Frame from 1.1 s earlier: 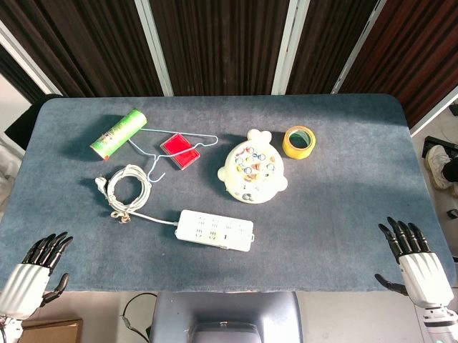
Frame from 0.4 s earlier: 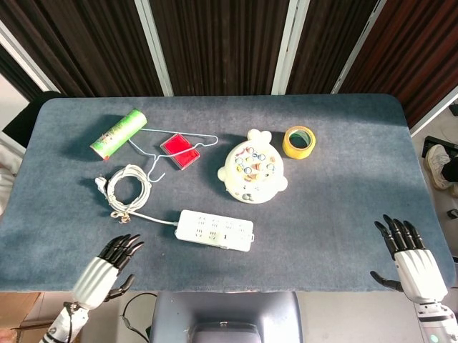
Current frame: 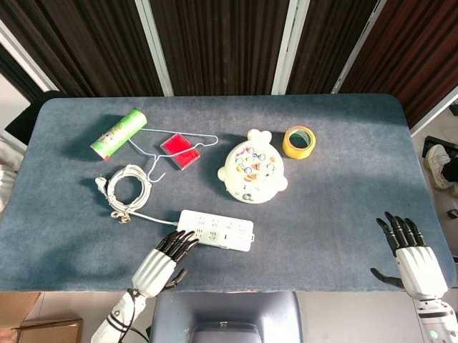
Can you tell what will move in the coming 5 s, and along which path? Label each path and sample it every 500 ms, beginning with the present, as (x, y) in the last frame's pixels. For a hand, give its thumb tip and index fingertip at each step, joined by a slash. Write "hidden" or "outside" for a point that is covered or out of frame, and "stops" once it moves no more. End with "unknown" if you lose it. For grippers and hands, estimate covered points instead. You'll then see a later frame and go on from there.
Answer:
small white charger plug: (225, 241) (225, 241) (225, 241) hidden hidden hidden hidden hidden (229, 244) (224, 240) (192, 228)
left robot hand: (185, 269)/(198, 240) (209, 255)/(222, 227) (220, 250)/(234, 222) (229, 253)/(244, 225) (228, 249)/(241, 223) (228, 250)/(237, 231) (228, 249)/(236, 231) (228, 250)/(236, 231) (229, 252)/(236, 232) (225, 248)/(232, 229) (196, 237)/(200, 216)
right robot hand: (371, 269)/(376, 219) (373, 266)/(380, 215) (374, 266)/(382, 215) (376, 267)/(384, 215) (374, 267)/(382, 216) (348, 269)/(342, 222) (290, 274)/(269, 251) (270, 271)/(247, 253) (261, 268)/(237, 251) (260, 265)/(238, 248) (279, 256)/(257, 236)

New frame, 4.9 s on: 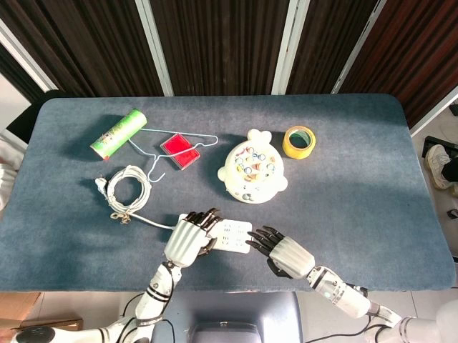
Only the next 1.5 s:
small white charger plug: (214, 230) (155, 227) (137, 229) (132, 227)
left robot hand: (215, 239)/(221, 219) (161, 237)/(163, 211) (144, 241)/(144, 209) (142, 240)/(142, 207)
right robot hand: (268, 260)/(246, 242) (302, 253)/(280, 228) (321, 255)/(304, 227) (331, 254)/(316, 224)

